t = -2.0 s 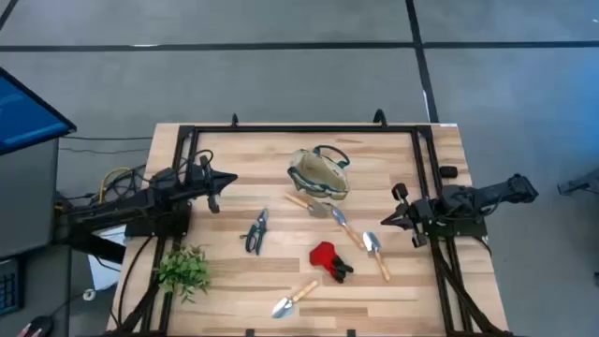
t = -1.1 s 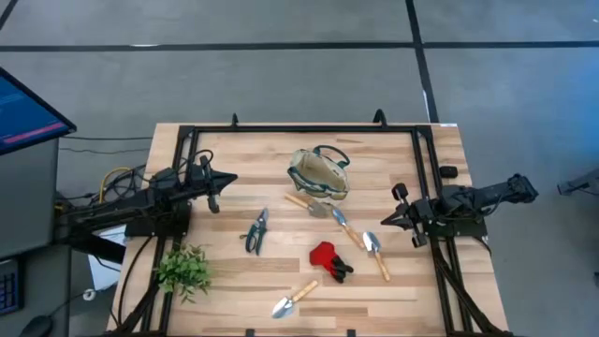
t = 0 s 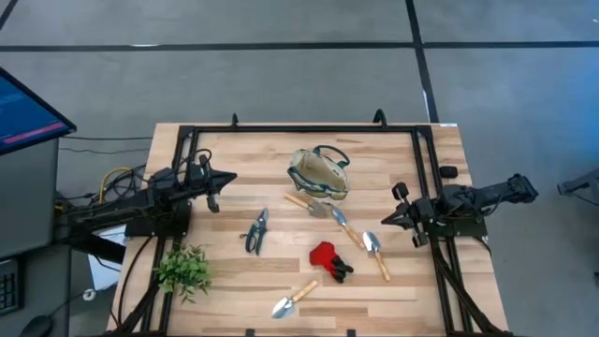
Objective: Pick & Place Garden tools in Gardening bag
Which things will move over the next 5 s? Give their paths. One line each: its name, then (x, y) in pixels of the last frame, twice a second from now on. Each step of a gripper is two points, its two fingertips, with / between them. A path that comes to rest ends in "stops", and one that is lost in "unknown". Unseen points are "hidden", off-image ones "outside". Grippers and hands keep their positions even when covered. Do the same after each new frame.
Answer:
dark green pruning shears: (256, 232) (256, 232) (256, 232) (256, 232) (256, 232) (256, 232) (256, 232) (256, 232) (256, 232) (256, 231) (258, 220)
robot's left gripper: (238, 175)/(238, 175) (237, 174)/(237, 175) (236, 172)/(236, 172) (234, 169)/(234, 169) (248, 182)/(248, 182) (244, 215)/(244, 215) (247, 231)/(247, 232) (247, 231)/(254, 237) (249, 230)/(256, 236) (253, 228)/(255, 230) (253, 225)/(255, 227)

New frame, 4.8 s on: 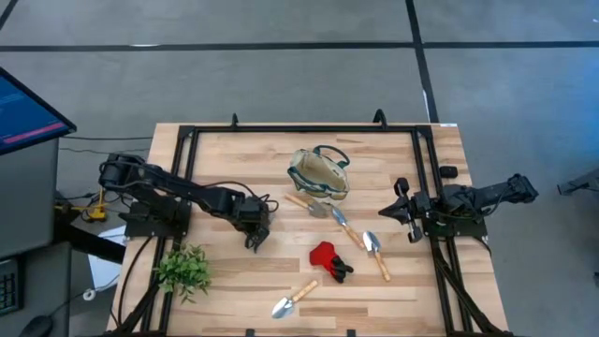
dark green pruning shears: (256, 230) (261, 205) (271, 175) (311, 175) (312, 167) (316, 164) (326, 168) (316, 172) stops
robot's left gripper: (253, 228)/(255, 230) (253, 208)/(255, 210) (265, 162)/(266, 165) (307, 165)/(306, 168) (321, 156)/(321, 159) (323, 157)/(323, 159) (322, 162)/(322, 164) (313, 163)/(313, 165) stops

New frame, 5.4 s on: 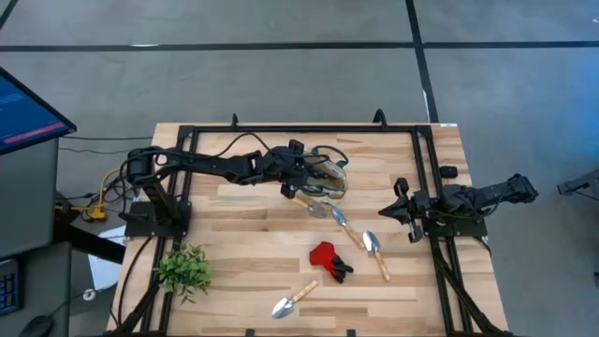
red and black gloves: (329, 260) (329, 260) (329, 260) (329, 260) (329, 260) (329, 260) (329, 260) (329, 260) (329, 260) (327, 252) (320, 211)
robot's left gripper: (312, 165)/(311, 170) (315, 159)/(315, 161) (304, 162)/(304, 162) (263, 197)/(263, 197) (261, 213)/(261, 213) stops
robot's right gripper: (379, 212)/(379, 212) (379, 212)/(379, 212) (379, 212)/(379, 212) (379, 212)/(379, 212) (378, 212)/(378, 212) (362, 234)/(362, 234) (350, 266)/(350, 266) (346, 277)/(344, 267) (340, 273)/(339, 262) (343, 264)/(343, 263) (335, 226)/(335, 226)

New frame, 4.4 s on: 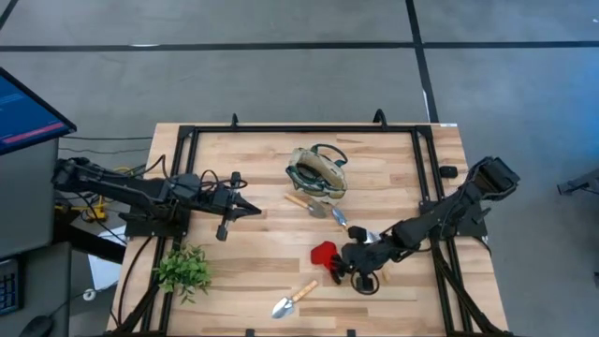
red and black gloves: (328, 260) (321, 219) (314, 178) (312, 157) (317, 167) (315, 167) (316, 170) (317, 174) stops
robot's right gripper: (342, 266)/(341, 265) (338, 238)/(338, 238) (329, 176)/(329, 176) (323, 167)/(323, 167) (327, 175)/(327, 175) (330, 169)/(330, 169) (329, 173)/(329, 173) (324, 174)/(324, 169) (334, 163)/(334, 160) (362, 176)/(362, 176) (360, 203)/(360, 203)

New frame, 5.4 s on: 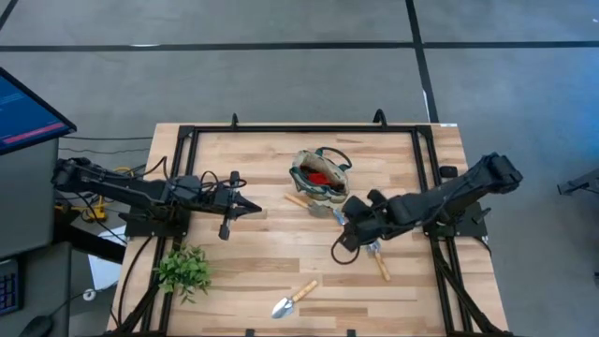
robot's right gripper: (346, 219)/(346, 219) (337, 232)/(337, 232) (331, 224)/(331, 224) (330, 224)/(332, 222) (331, 227)/(336, 221) (335, 227)/(339, 223) (347, 238)/(350, 235) (350, 244)/(354, 240) (358, 246)/(367, 238) stops

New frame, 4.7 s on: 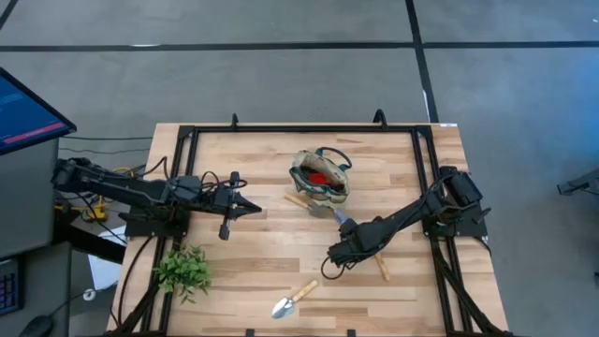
narrow trowel with wooden handle: (350, 227) (354, 229) (357, 229) (357, 229) (356, 230) (354, 234) (349, 231) (341, 216) (337, 196) (321, 174) (311, 161)
robot's right gripper: (360, 245)/(363, 242) (368, 243)/(370, 241) (370, 240)/(370, 240) (367, 238)/(371, 231) (366, 243)/(370, 236) (366, 241)/(368, 238) (362, 238)/(363, 234) (359, 216)/(360, 212) (356, 203)/(357, 200) (326, 177)/(327, 174) (324, 175)/(325, 171)

